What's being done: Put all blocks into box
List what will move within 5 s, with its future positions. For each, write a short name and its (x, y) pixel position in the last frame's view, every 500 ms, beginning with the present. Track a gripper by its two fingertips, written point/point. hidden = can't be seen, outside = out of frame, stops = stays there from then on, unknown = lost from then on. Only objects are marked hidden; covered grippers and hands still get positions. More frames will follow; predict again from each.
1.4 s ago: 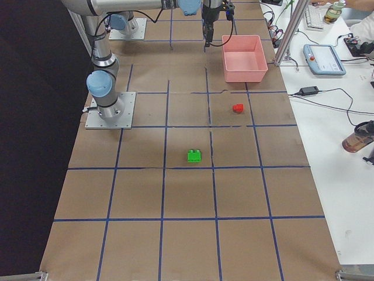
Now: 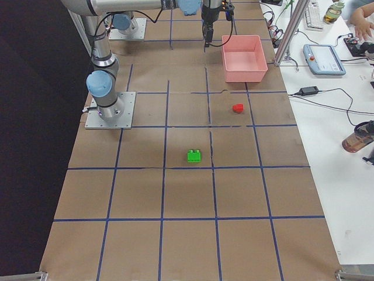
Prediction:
green block: (194, 156) (194, 156) (194, 156) (194, 156) (194, 156) (194, 156) (194, 156) (194, 157) (194, 157) (195, 155) (212, 129)
blue block: hidden hidden hidden hidden hidden (189, 11) (191, 11) (192, 11) (202, 9) (214, 6) hidden
robot's left gripper: outside outside outside (193, 1)/(195, 7) (190, 6)/(191, 13) (189, 8)/(189, 15) (187, 10)/(188, 15) (188, 11)/(189, 15) (198, 10)/(198, 14) (216, 9)/(216, 13) (233, 21)/(231, 26)
robot's right gripper: (206, 35)/(207, 47) (206, 37)/(207, 49) (212, 54)/(213, 67) (207, 88)/(210, 104) (197, 122)/(201, 139) (194, 141)/(197, 157) (195, 148)/(196, 164) (194, 150)/(194, 165) (194, 151)/(194, 165) (197, 152)/(197, 162) (211, 136)/(212, 146)

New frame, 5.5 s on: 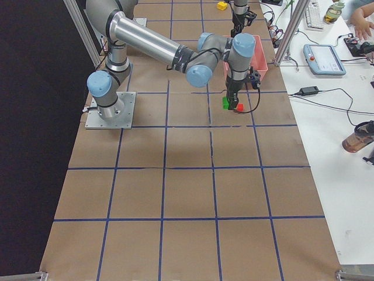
green block: (228, 103) (237, 85) (241, 70) (242, 57) (242, 62) (242, 66) (242, 66) hidden hidden hidden hidden
red block: (238, 108) (238, 108) (238, 108) (238, 108) (238, 108) (238, 108) (238, 108) (238, 108) (237, 108) (239, 107) (243, 103)
yellow block: (222, 6) (222, 6) (222, 6) (222, 6) (222, 6) hidden hidden (222, 6) (224, 4) (227, 9) (233, 23)
robot's left gripper: (239, 37)/(235, 42) (241, 30)/(235, 37) (236, 6)/(233, 14) outside/(225, 0) outside/(218, 2) (224, 0)/(218, 6) (225, 2)/(219, 8) (224, 4)/(219, 9) (224, 4)/(220, 8) (230, 3)/(227, 7) (238, 15)/(236, 20)
robot's right gripper: (228, 102)/(230, 112) (238, 81)/(239, 89) (243, 62)/(244, 70) (243, 54)/(243, 61) (242, 54)/(242, 64) (240, 48)/(241, 58) (237, 65)/(237, 77) (236, 93)/(237, 106) (236, 102)/(237, 114) (235, 104)/(236, 115) (236, 108)/(236, 112)

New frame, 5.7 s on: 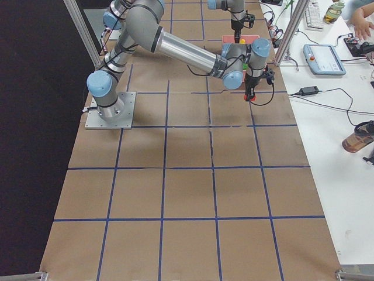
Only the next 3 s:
red block: (250, 97) (252, 78) (252, 63) (245, 60) hidden hidden hidden
yellow block: (241, 42) (241, 47) (242, 51) stops
robot's left gripper: (239, 42)/(238, 47) (232, 32)/(231, 41) (219, 7)/(218, 16) outside outside outside outside
robot's right gripper: (246, 97)/(247, 102) (251, 77)/(252, 81) (247, 57)/(247, 61) (241, 57)/(240, 60) (239, 52)/(239, 61) (236, 44)/(236, 54) (219, 43)/(220, 54)

